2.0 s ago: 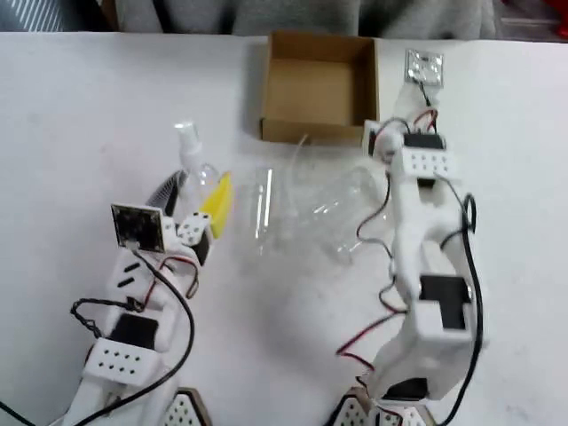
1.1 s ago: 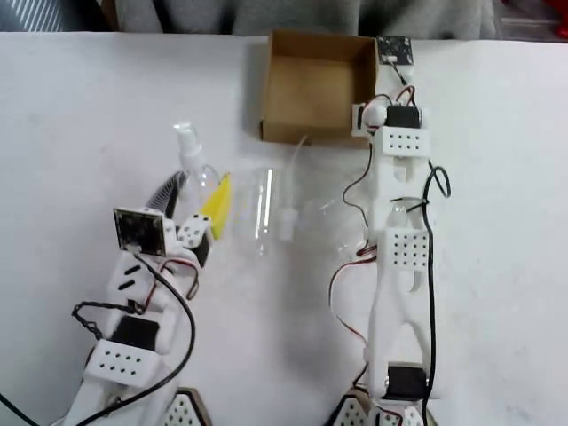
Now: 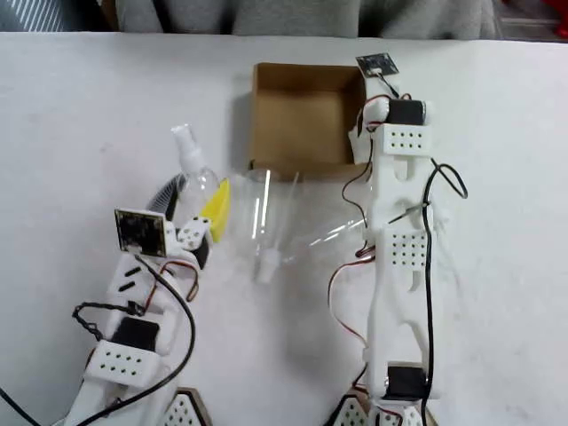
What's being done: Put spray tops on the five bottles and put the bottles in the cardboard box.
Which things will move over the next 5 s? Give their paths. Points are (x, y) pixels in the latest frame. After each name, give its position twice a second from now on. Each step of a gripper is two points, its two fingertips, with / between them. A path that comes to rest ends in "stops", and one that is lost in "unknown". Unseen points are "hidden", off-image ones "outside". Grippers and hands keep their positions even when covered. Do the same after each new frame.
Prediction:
cardboard box: (309, 120) (313, 123) (316, 135) (306, 141) (300, 152) (299, 158) stops
clear bottle with spray top: (195, 179) (195, 179) (198, 183) (198, 183) (198, 183) (198, 183) (198, 183) (204, 130) (209, 78) (228, 78) (246, 78)
clear plastic bottle: (257, 214) (257, 215) (256, 222) (254, 229) (251, 244) (249, 252) stops
white spray top: (279, 234) (278, 236) (272, 245) (266, 254) (260, 271) (258, 279) stops
clear plastic bottle: (326, 238) (327, 242) (324, 255) (323, 262) (319, 273) (315, 278) (311, 280) stops
clear plastic bottle: (383, 249) (384, 255) (385, 267) (387, 272) (388, 277) stops
clear plastic bottle: (334, 195) (334, 200) (333, 214) (332, 220) (332, 231) (332, 236) stops
left gripper: (182, 174)/(227, 178) (182, 174)/(227, 178) (184, 177)/(228, 182) (184, 177)/(228, 182) (184, 177)/(228, 182) (184, 177)/(228, 182) (184, 177)/(228, 182) (188, 121)/(238, 127) (192, 66)/(248, 72) (212, 68)/(262, 72) (232, 70)/(276, 73)
right gripper: (365, 139)/(383, 136) (367, 144)/(385, 142) (367, 154)/(386, 154) (356, 160)/(375, 159) (352, 172)/(371, 169) (355, 182)/(374, 177) (362, 188)/(382, 183) (389, 227)/(408, 226) (415, 266)/(435, 270) stops

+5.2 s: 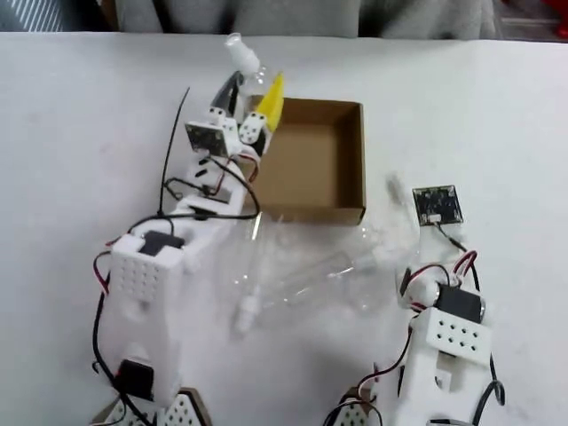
clear bottle with spray top: (253, 78) (253, 78) (254, 82) (260, 84) (264, 100) (265, 106) stops
left gripper: (240, 71)/(282, 73) (241, 71)/(281, 74) (243, 75)/(282, 76) (247, 76)/(287, 81) (247, 80)/(305, 94) (248, 88)/(304, 103) (224, 108)/(279, 121) (201, 129)/(254, 138) (191, 154)/(243, 163) (200, 187)/(252, 199) (209, 219)/(260, 234)

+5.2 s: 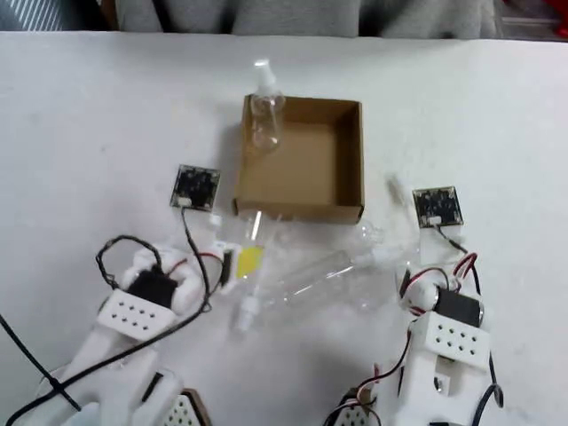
clear plastic bottle: (248, 253) (228, 252) (207, 251) (186, 250) (149, 249) (149, 242) (149, 241) (147, 236) (145, 231) (144, 221) (148, 193)
left gripper: (213, 233)/(264, 248) (198, 241)/(239, 263) (182, 249)/(214, 277) (167, 257)/(189, 291) (133, 246)/(163, 275) (135, 233)/(167, 261) (137, 222)/(168, 243) (133, 220)/(160, 245) (129, 219)/(151, 247) (124, 211)/(142, 244) (116, 180)/(129, 214)

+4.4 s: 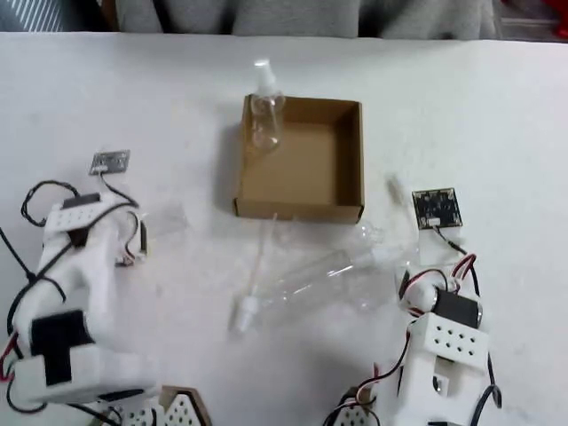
clear plastic bottle: (143, 227) (147, 198) (150, 176) (154, 162) (157, 148) (159, 143) (159, 143) (152, 164) (153, 194) (159, 226) (157, 240)
left gripper: (126, 217)/(145, 249) (118, 186)/(131, 220) (117, 166)/(131, 189) (127, 163)/(150, 154) (138, 159)/(169, 120) (149, 163)/(181, 114) (152, 170)/(183, 122) (137, 178)/(177, 169) (136, 205)/(179, 206) (142, 232)/(185, 238) (141, 235)/(190, 240)

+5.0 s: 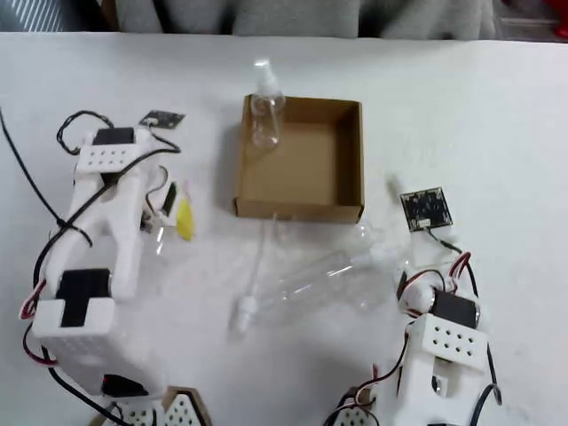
clear plastic bottle: (157, 240) (182, 257) (178, 256) (178, 256) (178, 256) (174, 256) (166, 256) (158, 256) (138, 264) (108, 273) (95, 274)
left gripper: (141, 235)/(190, 240) (142, 240)/(210, 246) (157, 241)/(214, 251) (163, 238)/(217, 245) (167, 237)/(221, 244) (162, 238)/(215, 244) (153, 238)/(201, 243) (143, 239)/(187, 243) (121, 246)/(163, 249) (89, 255)/(130, 253) (76, 257)/(115, 252)
right gripper: (413, 270)/(432, 271) (413, 270)/(432, 271) (413, 270)/(432, 271) (413, 270)/(432, 271) (413, 270)/(432, 271) (413, 270)/(432, 271) (413, 269)/(432, 270) (413, 269)/(432, 270) (367, 274)/(385, 267) (302, 325)/(303, 308) (262, 345)/(246, 324)

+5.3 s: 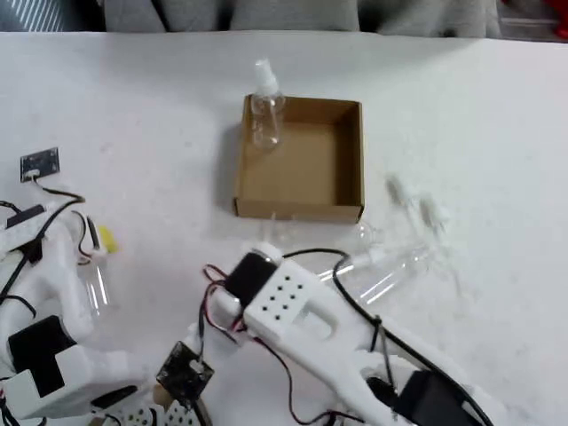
clear plastic bottle: (94, 272) (94, 272) (94, 272) (94, 272) (103, 252) (131, 185) (188, 154) (241, 195) (236, 224) stops
white spray top: (254, 280) (254, 280) hidden hidden (319, 197) (359, 159) (397, 71) (319, 44) (231, 93) (240, 101) (248, 108)
left gripper: (75, 256)/(115, 250) (75, 256)/(115, 250) (75, 256)/(115, 250) (75, 256)/(115, 250) (86, 222)/(130, 220) (111, 148)/(167, 154) (169, 121)/(224, 128) (220, 168)/(276, 177) (225, 187)/(271, 213) (224, 188)/(268, 213) (223, 189)/(265, 213)
right gripper: (248, 333)/(225, 312) (257, 317)/(233, 306) (243, 283)/(225, 268) (229, 248)/(218, 229) (270, 202)/(294, 188) (332, 142)/(371, 132) (372, 35)/(422, 41) (303, 0)/(359, 0) (198, 62)/(246, 58) (212, 71)/(255, 67) (225, 79)/(264, 77)

